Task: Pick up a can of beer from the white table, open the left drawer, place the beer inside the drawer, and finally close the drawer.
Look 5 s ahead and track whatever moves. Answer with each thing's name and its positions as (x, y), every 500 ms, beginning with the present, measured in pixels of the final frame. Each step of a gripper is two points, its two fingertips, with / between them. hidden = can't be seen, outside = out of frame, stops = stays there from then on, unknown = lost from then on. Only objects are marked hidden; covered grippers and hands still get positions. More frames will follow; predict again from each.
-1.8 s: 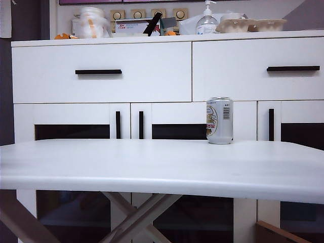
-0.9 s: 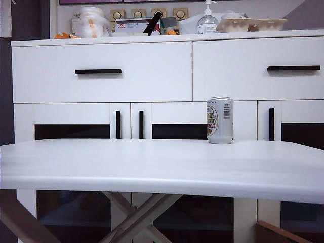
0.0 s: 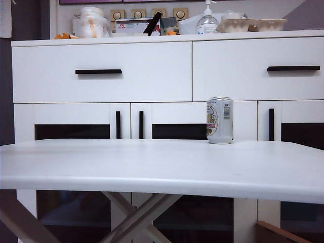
silver beer can: (220, 120) (220, 120) (220, 120) (220, 120) (220, 120) (220, 120) (220, 120) (220, 120) (220, 120) (223, 120) (231, 68)
right gripper: outside outside outside (227, 36)/(256, 44) (213, 65)/(240, 70) (207, 85)/(234, 89) (204, 100)/(231, 102) (203, 114)/(230, 115) (203, 120)/(230, 120) (206, 122)/(231, 121) (213, 75)/(239, 75)

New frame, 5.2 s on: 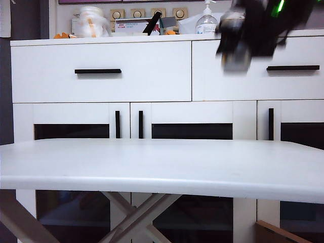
silver beer can: (234, 42) (249, 1) (251, 0) hidden hidden hidden hidden hidden hidden hidden hidden
left gripper: outside outside outside (90, 21)/(90, 25) (80, 40)/(80, 44) (91, 52)/(92, 63) (96, 54)/(97, 75) (99, 55)/(101, 77) (101, 60)/(101, 82) (101, 62)/(102, 82) (100, 63)/(101, 79)
right gripper: (217, 53)/(243, 53) (231, 3)/(258, 3) outside outside outside outside outside outside outside outside outside

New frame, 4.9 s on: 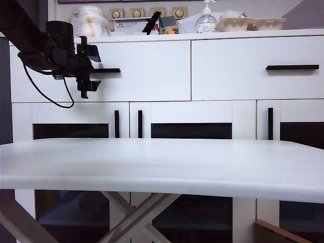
white drawer with black handle: (102, 72) (102, 72) (102, 72) (102, 72) (100, 71) (97, 69) (96, 66) (94, 63) (91, 57) (87, 50) (84, 45)
left gripper: (101, 62)/(101, 81) (99, 68)/(99, 74) (99, 68)/(99, 73) (99, 68)/(99, 73) (97, 67)/(97, 72) (94, 66)/(94, 71) (89, 62)/(89, 68) (81, 58)/(81, 65) (66, 51)/(66, 58) (51, 44)/(51, 51) (36, 36)/(36, 45)

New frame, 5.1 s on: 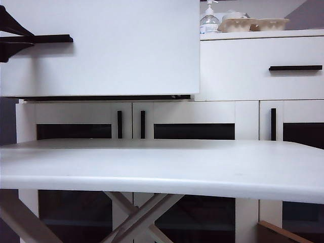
white drawer with black handle: (84, 45) (82, 43) (81, 41) (79, 40) (76, 37) stops
left gripper: (34, 35)/(34, 44) (26, 32)/(25, 41) (16, 21)/(27, 38) (1, 3)/(34, 35) (0, 0)/(12, 47) outside outside outside outside outside outside

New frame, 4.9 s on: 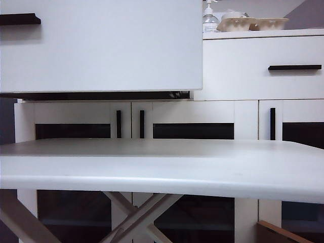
white drawer with black handle: (76, 36) (76, 36) (76, 36) (76, 36) (76, 36) (76, 36) (76, 36) (76, 36) (76, 36) (76, 37) (80, 42)

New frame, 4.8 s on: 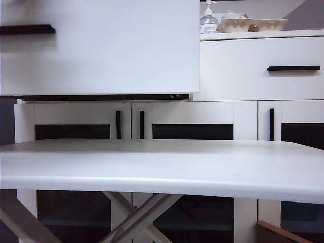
white drawer with black handle: (79, 41) (83, 46) (86, 49) (88, 54) (91, 59) (93, 64) (96, 68) (100, 71) (103, 72) stops
left gripper: outside (55, 24)/(59, 24) (59, 29)/(63, 29) (61, 29)/(65, 29) (70, 34)/(74, 34) (82, 41)/(86, 41) (94, 48)/(98, 48) (101, 53)/(105, 53) (105, 54)/(109, 54) outside outside

